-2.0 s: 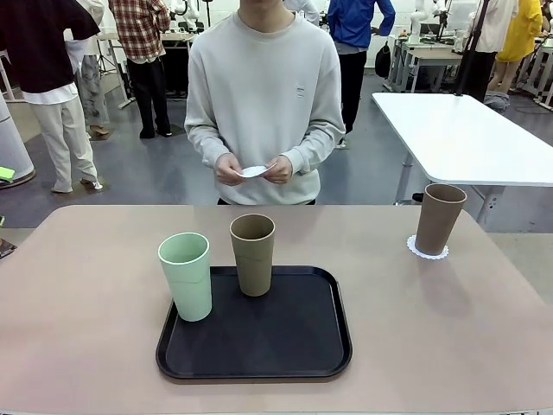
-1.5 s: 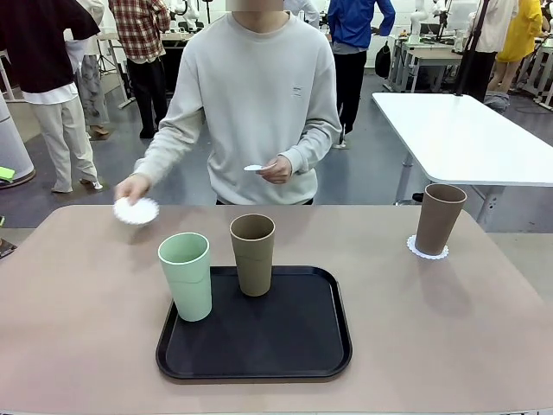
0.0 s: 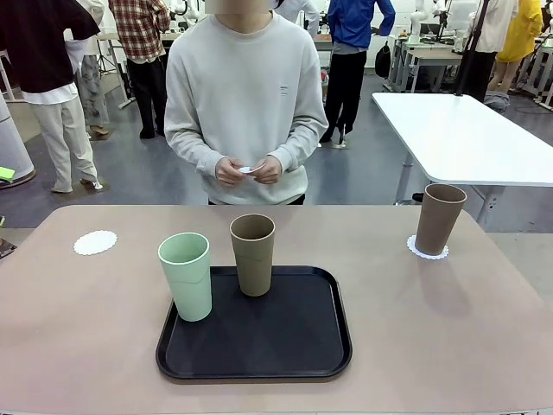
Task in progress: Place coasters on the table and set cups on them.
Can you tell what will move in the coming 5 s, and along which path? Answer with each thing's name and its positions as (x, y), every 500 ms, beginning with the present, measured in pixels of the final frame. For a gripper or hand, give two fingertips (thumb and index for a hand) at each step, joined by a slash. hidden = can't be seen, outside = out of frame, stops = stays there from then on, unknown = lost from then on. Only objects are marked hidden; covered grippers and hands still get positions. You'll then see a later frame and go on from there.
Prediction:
white paper coaster: (249, 169) (239, 169) (238, 169) (250, 166) (260, 165) (265, 166) stops
hand on the left: (245, 171)/(245, 176) (232, 169)/(234, 175) (232, 169)/(233, 174) (244, 166)/(245, 172) (253, 164)/(254, 170) (258, 165)/(259, 171) (262, 165)/(264, 171) stops
hand on the right: (253, 169)/(249, 174) (243, 168)/(237, 175) (242, 167)/(236, 174) (254, 165)/(248, 172) (263, 164)/(258, 171) (267, 165)/(265, 171) (270, 165)/(270, 171) stops
robot's left gripper: (12, 180)/(2, 223) (13, 180)/(3, 222) (83, 166)/(66, 173) (83, 205)/(72, 186) (93, 246)/(84, 225) (93, 253)/(84, 232) (104, 245)/(101, 226) (107, 237)/(117, 215) (106, 265)/(117, 252) (119, 270)/(128, 253) (117, 271)/(127, 253)

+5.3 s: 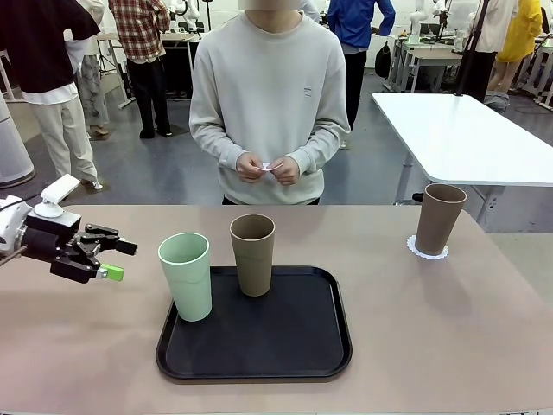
light green cup: (186, 276) (186, 276) (186, 276) (186, 276) (186, 276) (186, 276) (187, 277) (183, 261) (175, 233) (167, 205) (143, 189)
robot's left gripper: (123, 275)/(136, 251) (138, 285)/(156, 258) (144, 291)/(164, 263) (152, 301)/(172, 273) (162, 303)/(182, 275) (169, 306)/(188, 279) (180, 308)/(199, 280) (189, 314)/(209, 285) (200, 302)/(206, 294) (177, 255)/(194, 233) (169, 231)/(185, 210)

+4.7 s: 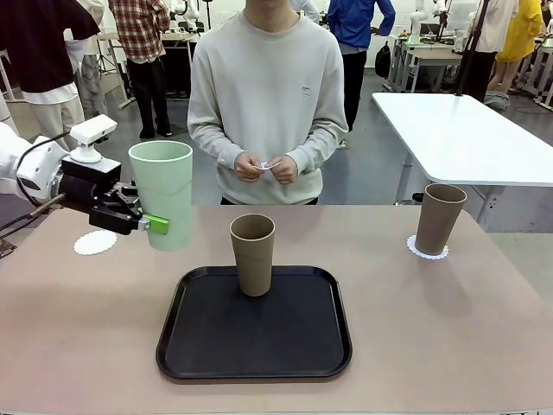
light green cup: (163, 194) (129, 186) (94, 178) (60, 165) (57, 162) (58, 162) (67, 174) (69, 191) (75, 201) (80, 207) (81, 209)
robot's left gripper: (171, 231)/(186, 210) (169, 231)/(184, 211) (103, 210)/(115, 191) (73, 194)/(81, 177) (73, 185)/(77, 171) (72, 188)/(77, 173) (82, 194)/(86, 182) (82, 212)/(88, 198) (87, 227)/(91, 212) (92, 228)/(97, 214) (93, 230)/(99, 215)

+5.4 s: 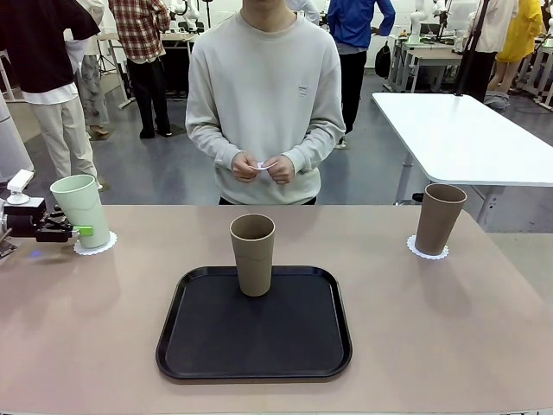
robot's left gripper: (93, 231)/(100, 217) (94, 233)/(100, 218) (93, 236)/(100, 220) (89, 242)/(97, 223) (79, 240)/(89, 221) (67, 241)/(79, 222) (9, 187)/(10, 169) (0, 178)/(0, 160) outside outside outside

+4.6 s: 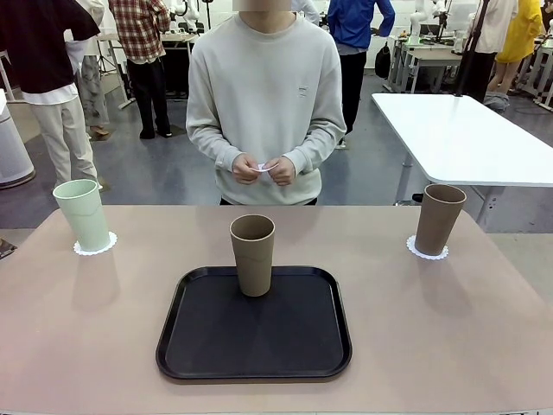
hand on the left: (258, 168)/(259, 174) (258, 168)/(259, 174) (258, 168)/(259, 174) (258, 168)/(259, 174) (258, 167)/(259, 173) (258, 167)/(259, 173) (256, 169)/(256, 175) (251, 172)/(252, 177) (247, 182)/(247, 188) (245, 204)/(241, 211) (246, 216)/(241, 224)
hand on the right: (265, 166)/(268, 172) (265, 166)/(268, 172) (265, 166)/(268, 172) (265, 166)/(268, 172) (265, 166)/(268, 172) (265, 165)/(268, 172) (264, 163)/(266, 170) (263, 160)/(264, 167) (261, 157)/(262, 166) (260, 155)/(259, 165) (257, 156)/(256, 166)

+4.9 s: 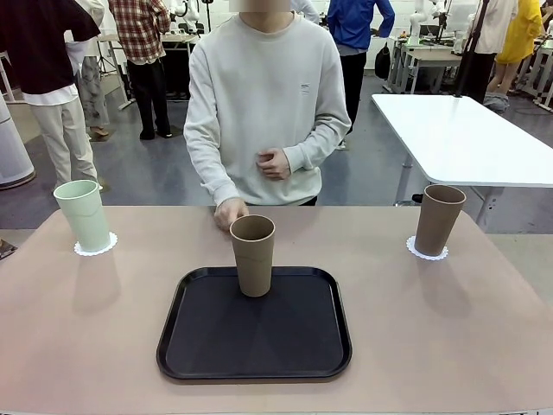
hand on the left: (244, 221)/(237, 230) (257, 192)/(258, 201) (259, 181)/(265, 191) (258, 184)/(262, 195) (232, 202)/(230, 213) (225, 206)/(222, 217) (223, 204)/(220, 216) (219, 203)/(217, 214) stops
hand on the right: (258, 154)/(257, 164) (252, 166)/(250, 175) (246, 170)/(245, 180) (245, 173)/(243, 183) (283, 199)/(284, 210) (307, 205)/(308, 216) (315, 205)/(317, 216) (311, 204)/(313, 215) (308, 203)/(310, 214) stops
robot's right gripper: outside outside outside outside (479, 145)/(469, 147) (384, 189)/(371, 204) (373, 220)/(362, 237) (373, 216)/(361, 232) (346, 196)/(339, 216) (328, 187)/(329, 213) (321, 224)/(329, 250)

